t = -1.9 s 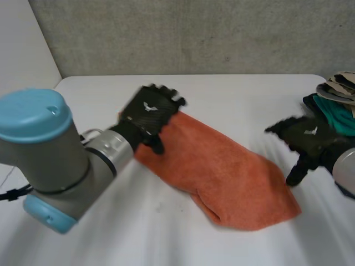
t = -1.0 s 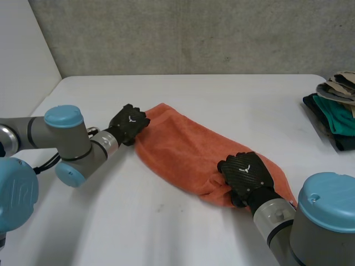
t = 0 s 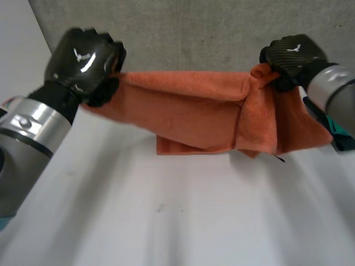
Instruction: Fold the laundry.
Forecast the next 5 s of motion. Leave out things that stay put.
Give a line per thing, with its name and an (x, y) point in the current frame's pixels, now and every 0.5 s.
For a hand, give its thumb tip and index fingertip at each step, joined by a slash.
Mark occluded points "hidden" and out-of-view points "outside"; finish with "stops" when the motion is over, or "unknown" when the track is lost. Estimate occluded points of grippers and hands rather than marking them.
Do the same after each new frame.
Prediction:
orange towel: (210, 111) (190, 141) (182, 139) (182, 84) (183, 30) (200, 113) (202, 136) (201, 138) (200, 139) (197, 142) (190, 147)
left robot hand: (115, 83)/(122, 62) (131, 121)/(139, 104) (129, 114)/(135, 97) outside outside (116, 135)/(125, 105) (112, 125)/(119, 100) (105, 119)/(112, 96) (98, 113)/(104, 92) (93, 111)/(99, 91) (94, 122)/(102, 102)
right robot hand: (274, 85)/(262, 62) (281, 131)/(271, 82) (232, 151)/(228, 132) outside outside (287, 153)/(272, 122) (297, 174)/(269, 136) (295, 178)/(268, 143) (289, 176)/(268, 147) (286, 172)/(269, 148) (294, 156)/(278, 134)

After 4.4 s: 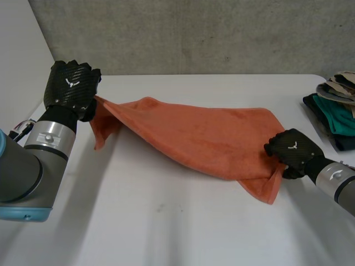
orange towel: (199, 141) (191, 146) (184, 152) (179, 155) (181, 147) (182, 139) (184, 130) (185, 119) (179, 141) (180, 152) (183, 159)
left robot hand: (93, 109)/(98, 89) (94, 120)/(102, 100) (95, 131)/(105, 112) (95, 143)/(107, 122) (91, 154)/(103, 126) (88, 166)/(99, 130) (79, 168)/(88, 135) (63, 138)/(66, 119) (54, 127)/(63, 107) (55, 149)/(71, 127) (59, 178)/(79, 154)
right robot hand: (285, 175)/(267, 151) (292, 159)/(276, 137) (300, 144)/(285, 123) (306, 133)/(292, 114) (301, 137)/(291, 121) (297, 141)/(291, 128) (299, 137)/(294, 126) (309, 123)/(303, 110) (321, 122)/(308, 106) (326, 138)/(309, 120) (329, 156)/(311, 139)

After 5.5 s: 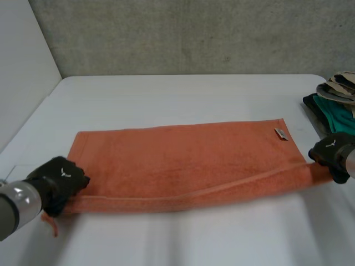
orange towel: (186, 165) (188, 157) (190, 148) (188, 149) (183, 153) (179, 157) (179, 157) (179, 157) (183, 159) (185, 165) (181, 169)
left robot hand: (62, 206)/(88, 182) (82, 170)/(103, 142) (101, 134)/(117, 103) (98, 132)/(113, 95) (90, 139)/(104, 94) (81, 145)/(95, 94) (126, 149)/(142, 99) (152, 155)/(165, 113) (113, 141)/(121, 96) (130, 138)/(135, 82) (156, 172)/(158, 119)
right robot hand: (332, 174)/(312, 157) (316, 156)/(299, 127) (299, 137)/(286, 97) (252, 146)/(237, 110) (196, 162)/(179, 134) (141, 179)/(121, 159) (190, 170)/(172, 133) (231, 185)/(214, 150) (215, 171)/(201, 148) (197, 163)/(179, 124) (211, 177)/(194, 130)

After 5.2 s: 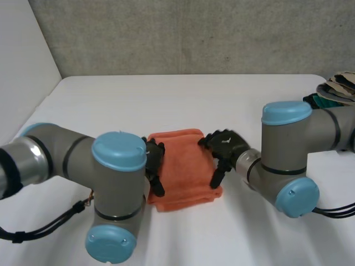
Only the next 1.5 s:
orange towel: (182, 170) (178, 166) (181, 152) (202, 106)
left robot hand: (161, 194)/(162, 146) (177, 171)/(196, 118) (187, 148)/(218, 92) (175, 134)/(202, 74)
right robot hand: (214, 186)/(200, 142) (198, 186)/(182, 148) (192, 170)/(175, 138) (215, 105)/(204, 80)

